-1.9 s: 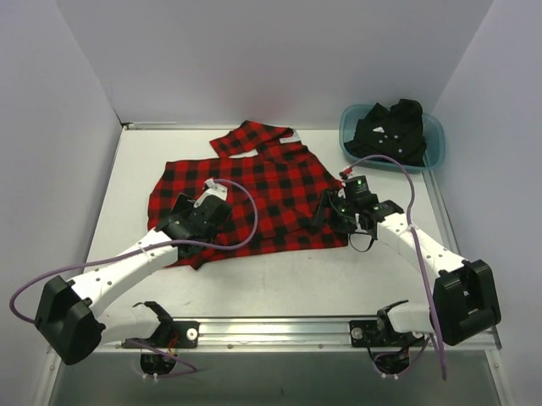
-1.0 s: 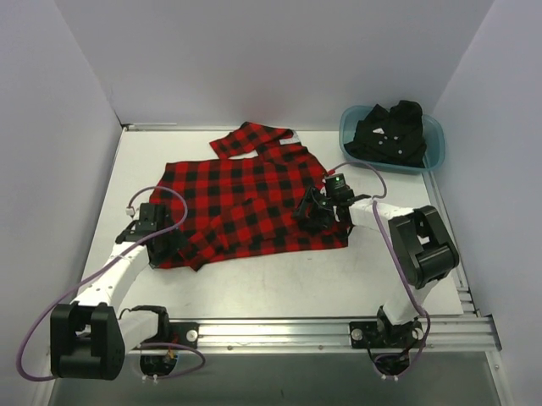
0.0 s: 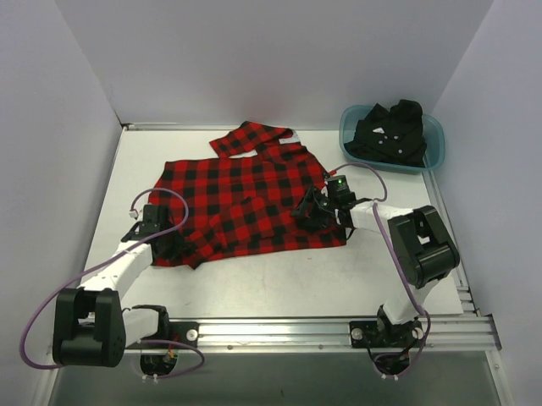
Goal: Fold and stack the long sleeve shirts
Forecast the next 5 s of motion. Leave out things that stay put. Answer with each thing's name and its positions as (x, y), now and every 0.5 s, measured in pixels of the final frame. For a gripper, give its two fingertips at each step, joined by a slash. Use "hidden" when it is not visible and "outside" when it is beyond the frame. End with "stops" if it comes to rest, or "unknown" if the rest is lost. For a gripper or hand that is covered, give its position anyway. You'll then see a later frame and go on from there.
robot's left gripper: (179, 253)/(187, 245) (181, 249)/(181, 249) (173, 234)/(173, 234) (161, 240)/(172, 233) (181, 225)/(203, 213) (178, 244)/(194, 228) (170, 248)/(186, 231) (163, 261)/(176, 243) (162, 262)/(172, 242) (153, 247)/(170, 227) (181, 241)/(202, 228)
robot's right gripper: (292, 216)/(303, 222) (292, 216)/(304, 222) (293, 216)/(304, 222) (297, 219)/(309, 225) (274, 198)/(287, 202) (264, 208)/(274, 213) (289, 214)/(301, 219) (240, 244)/(250, 247) (287, 238)/(296, 244) (318, 220)/(331, 223) (311, 228)/(321, 228)

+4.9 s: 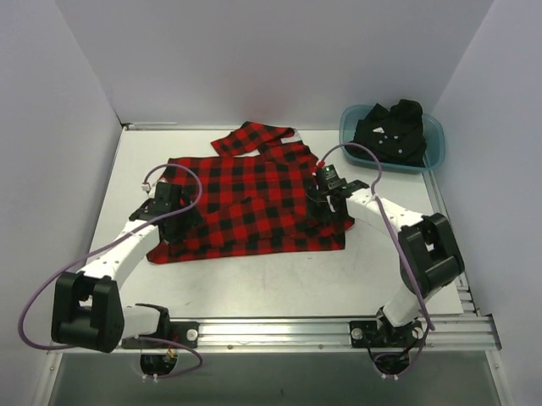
red and black plaid shirt: (250, 201) (254, 210) (259, 218) (259, 218) (259, 220) stops
robot's left gripper: (179, 235)/(200, 222) (185, 251)/(205, 237) (184, 264)/(204, 247) (184, 227)/(204, 213) (180, 246)/(198, 229) (162, 195)/(186, 184) (169, 181)/(185, 176) (179, 182)/(187, 180) (182, 182)/(183, 181) stops
robot's right gripper: (307, 219)/(317, 220) (321, 249)/(332, 250) (330, 257)/(344, 259) (304, 221)/(318, 221) (304, 247)/(317, 246) (318, 194)/(332, 195) (317, 187)/(331, 188) (316, 189)/(329, 190) (311, 167)/(324, 168) (314, 168)/(325, 170) (312, 171)/(312, 171)

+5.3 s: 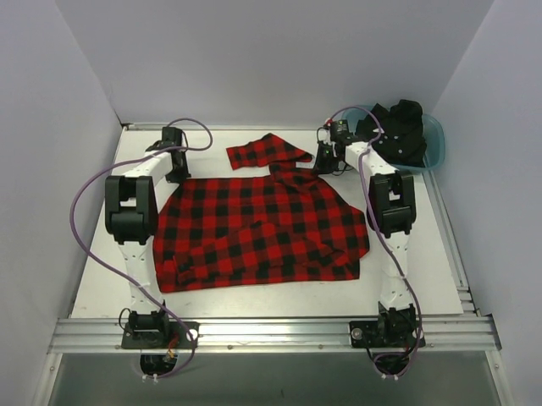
red and black plaid shirt: (259, 224) (259, 227) (259, 231) (259, 236) (259, 239) stops
robot's left gripper: (181, 182)/(181, 182) (177, 184)/(177, 184) (173, 191)/(173, 191) (173, 215)/(173, 215) (164, 230)/(181, 222) (164, 221)/(189, 208) (164, 217)/(190, 207) (163, 217)/(190, 206) (163, 217)/(190, 206) (161, 216)/(187, 206) (147, 212)/(172, 198)
robot's right gripper: (314, 171)/(314, 171) (323, 161)/(323, 161) (328, 179)/(328, 179) (327, 193)/(327, 193) (327, 218)/(333, 219) (319, 193)/(331, 194) (263, 184)/(278, 174) (250, 191)/(262, 181) (255, 186)/(255, 186) (262, 176)/(262, 176) (239, 236)/(239, 236)

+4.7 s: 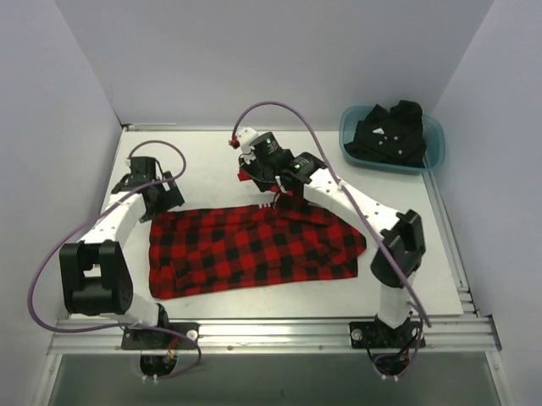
robot's left gripper: (155, 216)/(180, 203) (147, 211)/(172, 197) (155, 214)/(179, 201) (167, 216)/(192, 205) (162, 218)/(188, 207) (154, 225)/(180, 212) (190, 240)/(215, 232) (203, 243)/(226, 236) (212, 242)/(228, 238) (220, 235)/(220, 235) (191, 216)/(191, 216)
robot's right gripper: (256, 178)/(256, 178) (252, 264)/(252, 264) (278, 277)/(278, 277) (283, 291)/(283, 291) (281, 289)/(281, 289) (227, 235)/(228, 233) (260, 224)/(270, 212) (312, 245)/(337, 238) (321, 239)/(348, 238) stops

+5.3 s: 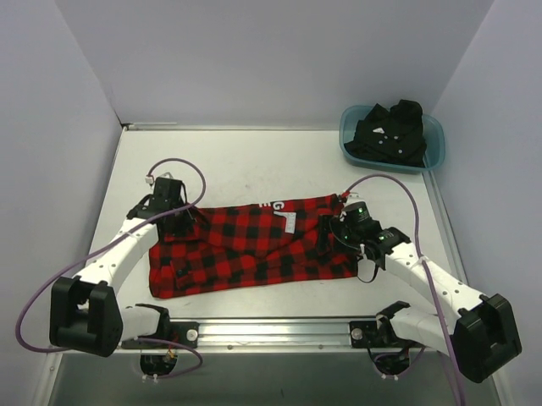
robot's left gripper: (190, 225)/(190, 225) (181, 230)/(182, 230) (169, 246)/(187, 236) (179, 235)/(206, 224) (204, 234)/(231, 228) (222, 232)/(249, 230) (260, 233)/(276, 233) (271, 257)/(280, 256) stops
robot's right gripper: (318, 244)/(343, 244) (316, 245)/(341, 245) (314, 245)/(338, 244) (298, 201)/(320, 205) (293, 187)/(311, 196) (315, 205)/(328, 217) (276, 195)/(287, 204) (285, 207)/(292, 217) (288, 209)/(298, 218) (273, 231)/(279, 239) (308, 208)/(316, 217)

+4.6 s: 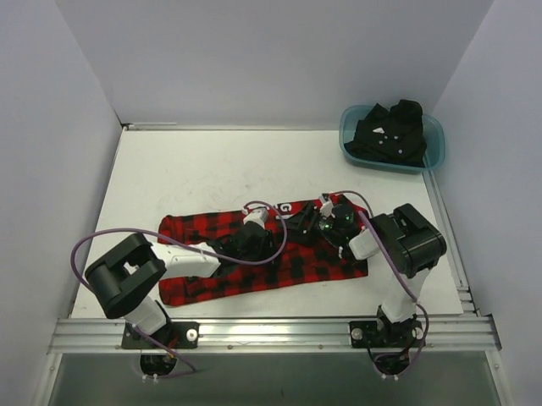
red and black plaid shirt: (265, 250) (265, 250) (265, 250) (265, 250) (265, 250) (265, 248) (262, 242) (259, 235) (259, 235) (261, 234) (274, 225)
robot's left gripper: (273, 259)/(282, 258) (272, 259)/(282, 259) (272, 259)/(283, 259) (265, 252)/(286, 253) (206, 218)/(228, 211) (189, 230)/(208, 221) (181, 244)/(196, 228) (203, 274)/(220, 258) (194, 250)/(213, 241) (209, 256)/(220, 250) (233, 264)/(252, 255)
robot's right gripper: (279, 226)/(286, 234) (314, 204)/(320, 214) (333, 190)/(340, 201) (340, 187)/(351, 198) (317, 240)/(332, 243) (316, 263)/(325, 264) (307, 219)/(316, 220) (297, 182)/(311, 182) (300, 218)/(310, 217) (296, 215)/(304, 216) (296, 175)/(306, 175)

